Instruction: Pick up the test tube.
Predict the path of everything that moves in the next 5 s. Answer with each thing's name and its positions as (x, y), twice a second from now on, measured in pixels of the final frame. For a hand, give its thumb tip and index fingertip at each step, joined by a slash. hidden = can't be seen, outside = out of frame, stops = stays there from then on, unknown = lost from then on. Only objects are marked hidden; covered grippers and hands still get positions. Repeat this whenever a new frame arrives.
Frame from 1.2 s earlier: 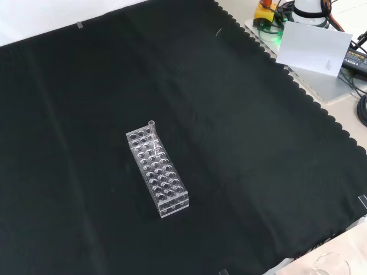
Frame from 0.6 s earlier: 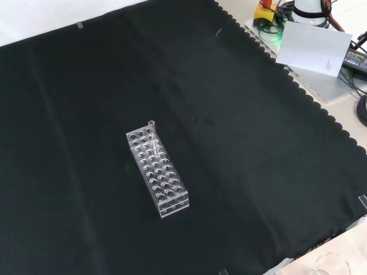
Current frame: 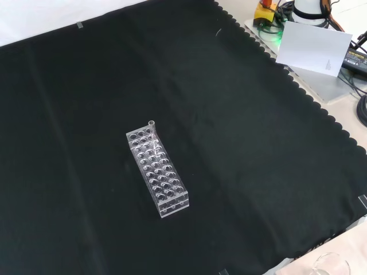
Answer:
white robot hand: outside (200, 10)/(151, 3) (183, 46)/(140, 52) (179, 80)/(144, 92) (173, 103)/(140, 116) (167, 115)/(137, 129) (163, 122)/(134, 134) (164, 123)/(137, 133) (166, 125)/(143, 133) (168, 128)/(150, 132) (160, 128)/(149, 129)

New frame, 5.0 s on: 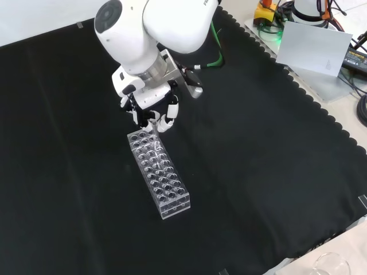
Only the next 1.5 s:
white robot hand: (160, 128)/(149, 129) (160, 125)/(149, 127) (159, 121)/(149, 124) (159, 118)/(149, 122)

